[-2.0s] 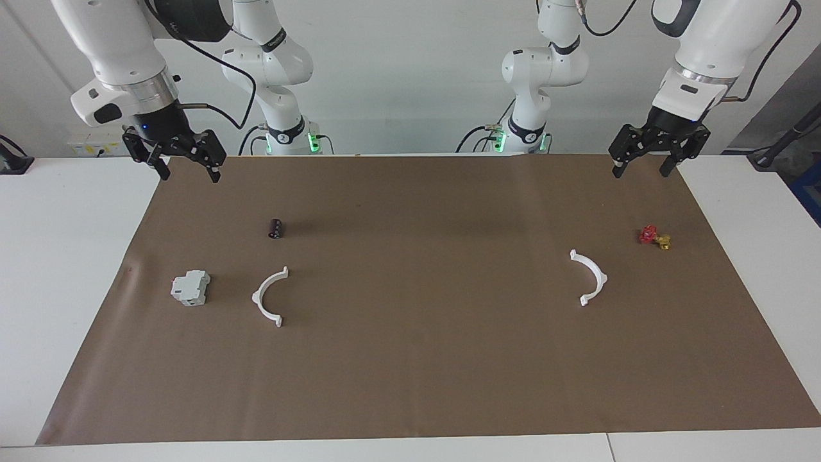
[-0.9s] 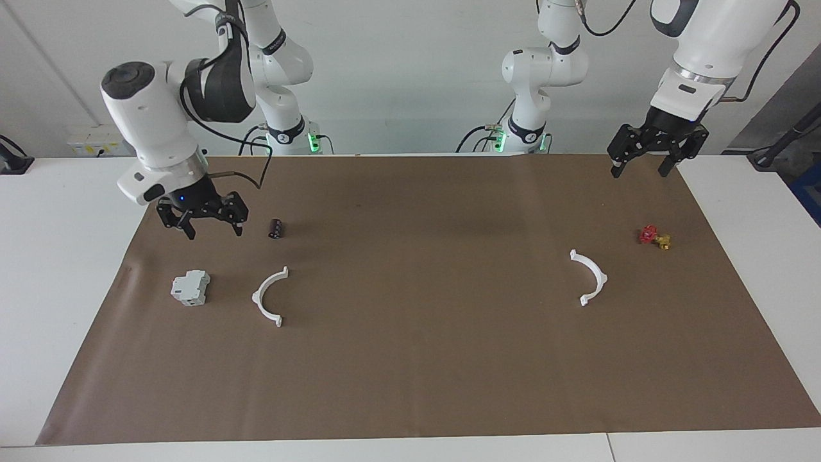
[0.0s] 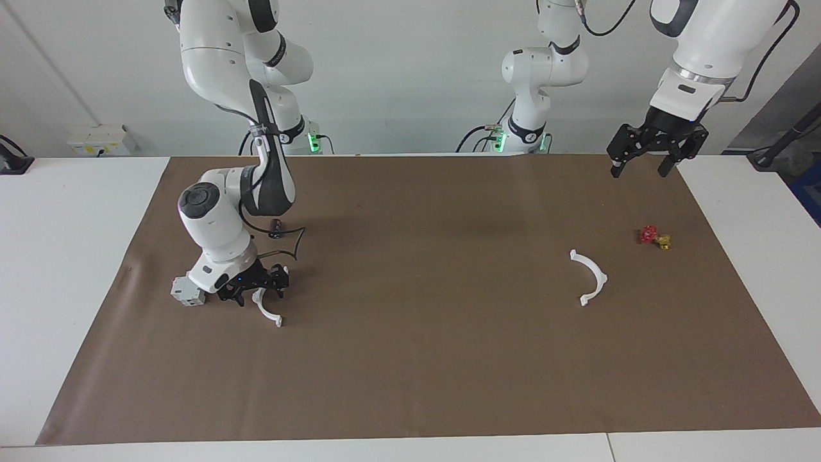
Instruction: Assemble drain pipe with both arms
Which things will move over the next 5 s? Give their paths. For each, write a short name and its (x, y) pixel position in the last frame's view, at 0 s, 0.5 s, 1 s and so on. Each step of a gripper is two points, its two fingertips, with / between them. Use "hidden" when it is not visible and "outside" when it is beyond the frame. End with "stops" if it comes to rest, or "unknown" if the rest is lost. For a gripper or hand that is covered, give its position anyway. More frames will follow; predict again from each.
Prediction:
white half-ring pipe clamp: (269, 296) (269, 296) (276, 295) (298, 291) (364, 277) (403, 269) stops
robot's left gripper: (618, 174)/(663, 172) (618, 174)/(662, 172) (618, 174)/(662, 172) (618, 174)/(662, 172) (618, 174)/(662, 172) (617, 174)/(662, 172) (617, 174)/(661, 172) (617, 174)/(661, 172) (616, 175)/(660, 174) (604, 214)/(645, 212) (597, 242)/(635, 240)
robot's right gripper: (243, 303)/(279, 295) (248, 305)/(269, 299) (255, 304)/(263, 302) (281, 300)/(289, 299) (352, 283)/(360, 282) (388, 274)/(396, 273) (388, 279)/(396, 277) (388, 282)/(396, 280) (376, 275)/(410, 269) (316, 266)/(358, 265) (243, 246)/(286, 249)

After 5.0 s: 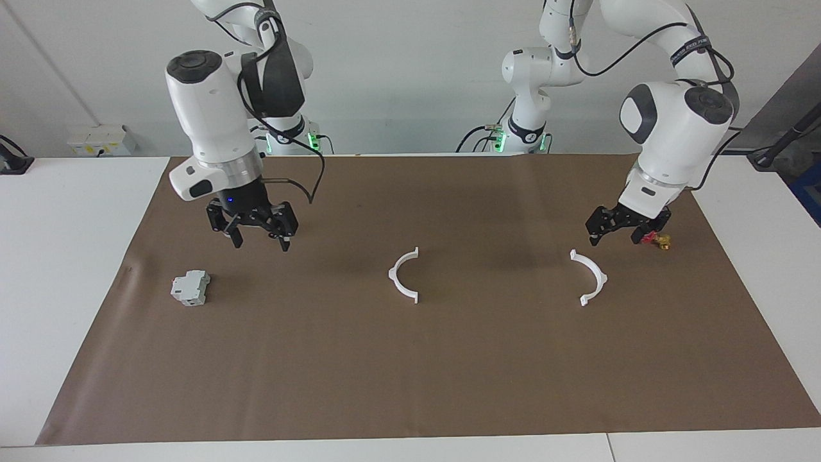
robot's left gripper: (596, 243)/(635, 241) (594, 269)/(630, 266) (595, 271)/(631, 269) (601, 273)/(635, 270) (596, 276)/(627, 270) (589, 278)/(620, 272) (589, 279)/(620, 272) (590, 281)/(619, 275) (589, 286)/(618, 280) (593, 287)/(609, 284) (597, 286)/(606, 285)
robot's right gripper: (241, 245)/(284, 248) (176, 191)/(221, 196) (162, 167)/(207, 173) stops

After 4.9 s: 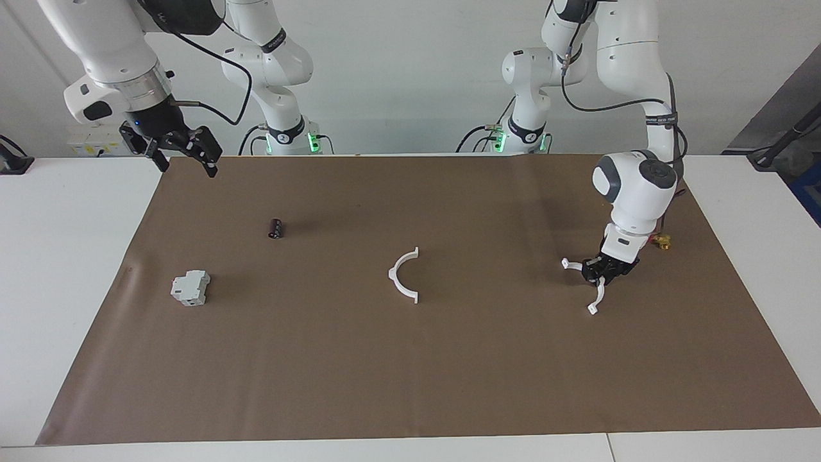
white half-ring pipe clamp: (588, 282) (571, 281) (539, 271) (508, 271) (478, 277) (458, 275) (439, 269) (432, 272) stops
robot's left gripper: (597, 286)/(606, 285) (581, 284)/(590, 282) (546, 274)/(556, 273) (516, 274)/(526, 274) (485, 283)/(495, 282) (466, 281)/(476, 281) (447, 274)/(456, 274) (437, 275)/(447, 275) stops

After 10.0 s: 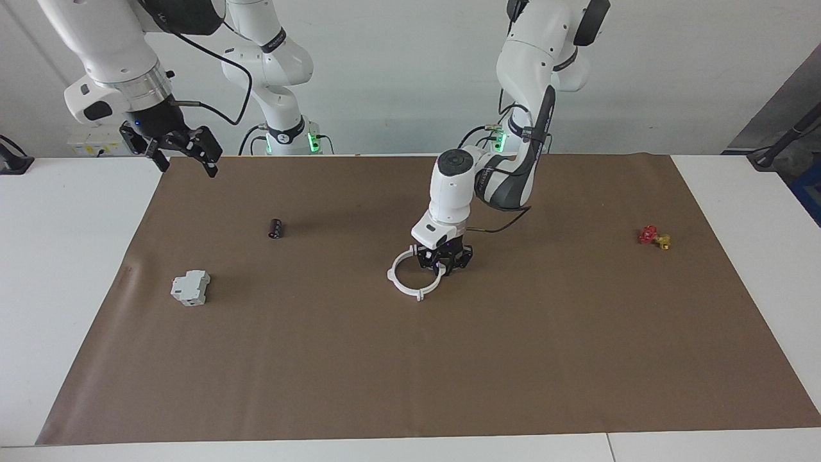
robot's left gripper: (436, 276)/(446, 276) (430, 275)/(450, 275) (424, 273)/(457, 274) (432, 265)/(467, 263) (458, 247)/(495, 241) (506, 237)/(547, 232) (531, 237)/(574, 236) (547, 239)/(590, 245) (597, 245)/(642, 255) (626, 244)/(672, 251) (625, 244)/(670, 252)

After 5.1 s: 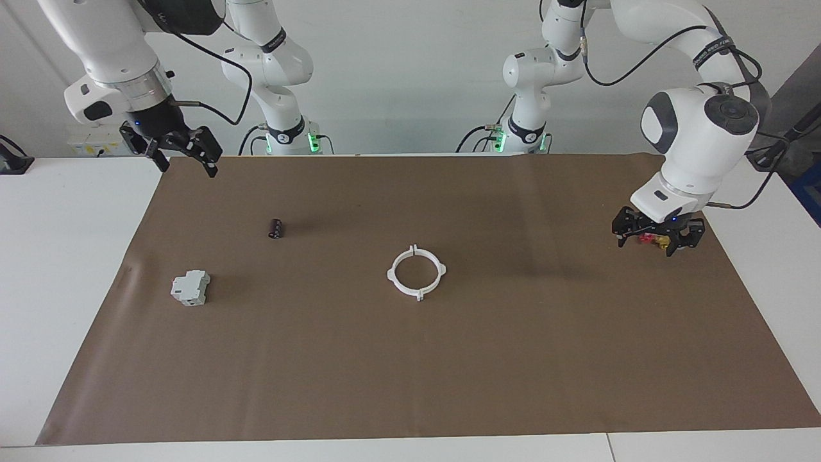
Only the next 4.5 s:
robot's left gripper: (625, 244)/(670, 252) (624, 244)/(669, 252) (635, 240)/(681, 247) (665, 204)/(713, 205) (665, 190)/(711, 185) (651, 191)/(697, 186) (647, 190)/(692, 186) (644, 190)/(689, 186) stops

